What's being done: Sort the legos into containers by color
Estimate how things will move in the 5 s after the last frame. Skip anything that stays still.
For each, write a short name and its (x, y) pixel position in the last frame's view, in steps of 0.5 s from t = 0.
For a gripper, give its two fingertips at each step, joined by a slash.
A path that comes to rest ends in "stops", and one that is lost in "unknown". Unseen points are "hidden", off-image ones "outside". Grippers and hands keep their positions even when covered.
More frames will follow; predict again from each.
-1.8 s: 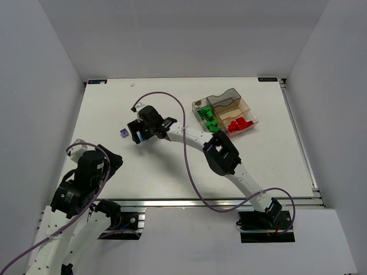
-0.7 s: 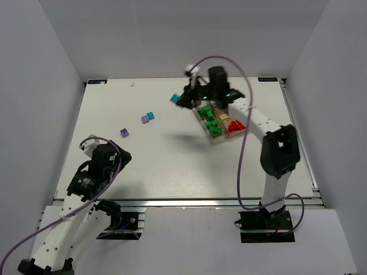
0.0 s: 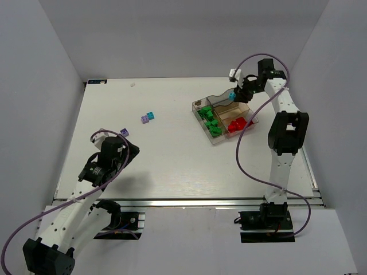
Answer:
long cyan lego brick: (233, 96) (231, 108) (229, 116) stops
robot's left gripper: (126, 159)/(137, 148) (127, 160)/(138, 149) (143, 137)/(144, 136) (148, 112)/(157, 106) (141, 111)/(152, 107) (140, 116)/(152, 114) (139, 121)/(151, 120) (139, 121)/(149, 120) (144, 121)/(150, 120) (193, 85)/(197, 85) (211, 94)/(215, 93)
robot's right gripper: (233, 101)/(235, 95) (231, 118)/(230, 109) (230, 101)/(231, 94) (201, 116)/(205, 102) (200, 116)/(207, 105) (200, 116)/(207, 106) (201, 117)/(208, 107) (201, 117)/(209, 107) (201, 117)/(209, 107) (219, 101)/(219, 101) (230, 98)/(230, 98)

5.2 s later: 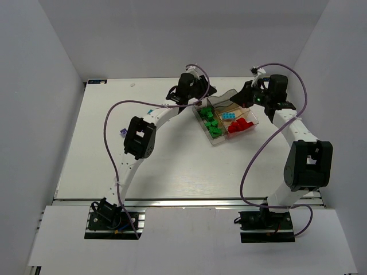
robot's left gripper: (211, 91)/(216, 90) (214, 97)/(220, 96) (215, 91)/(215, 91) (129, 95)/(139, 87) (118, 142)/(129, 132) (115, 152)/(128, 142) (116, 152)/(128, 143) (113, 151)/(126, 142) (110, 151)/(123, 140) (110, 151)/(123, 140) (118, 149)/(130, 139)
robot's right gripper: (230, 98)/(230, 98) (230, 98)/(230, 98) (227, 102)/(231, 100) (199, 121)/(205, 108) (156, 113)/(164, 102) (149, 118)/(158, 108) (148, 117)/(155, 108) (146, 117)/(153, 108) (147, 116)/(153, 108) (148, 118)/(155, 109) (151, 109)/(159, 97)

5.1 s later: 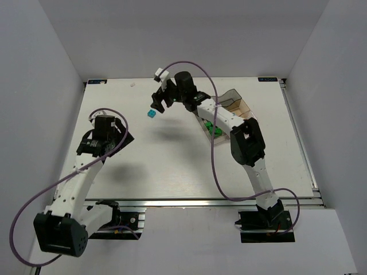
small cyan lego brick: (151, 113) (151, 113) (151, 113) (152, 114) (154, 114) (162, 111) (209, 102) (229, 105) (226, 107) (228, 108) (239, 109)
robot's left gripper: (119, 147)/(131, 138) (122, 135)/(134, 127) (142, 107)/(154, 100) (149, 115)/(161, 108) (150, 117)/(160, 112) (155, 113)/(160, 111) (204, 102)/(209, 101) (225, 110)/(229, 109) (222, 110)/(227, 108) (222, 109)/(228, 107) (212, 102)/(212, 102)
robot's right gripper: (151, 106)/(160, 94) (175, 101)/(176, 101) (191, 100)/(196, 94) (199, 99)/(204, 95) (202, 100)/(207, 96) (203, 101)/(208, 97) (219, 88)/(219, 88) (233, 87)/(233, 87) (236, 90)/(236, 90) (234, 92)/(234, 92) (233, 93)/(234, 92)

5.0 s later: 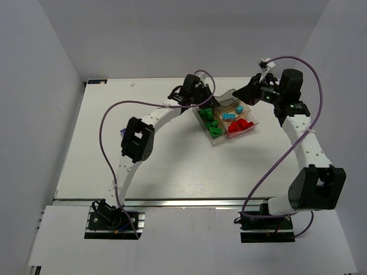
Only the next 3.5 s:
purple lego brick: (124, 133) (124, 133) (125, 133) (125, 134) (159, 119) (205, 100) hidden (229, 103)
robot's left gripper: (219, 104)/(219, 104) (128, 107)/(140, 97) (115, 142)/(129, 134) (120, 137)/(129, 132) (140, 121)/(144, 117) (211, 96)/(215, 94) (213, 100)/(216, 97) (214, 99)/(219, 95)
robot's right gripper: (233, 93)/(234, 92) (217, 116)/(219, 113) (209, 123)/(215, 118) (210, 123)/(216, 118) (214, 120)/(216, 119) (230, 97)/(230, 97) (237, 101)/(237, 101) (237, 103)/(237, 103)

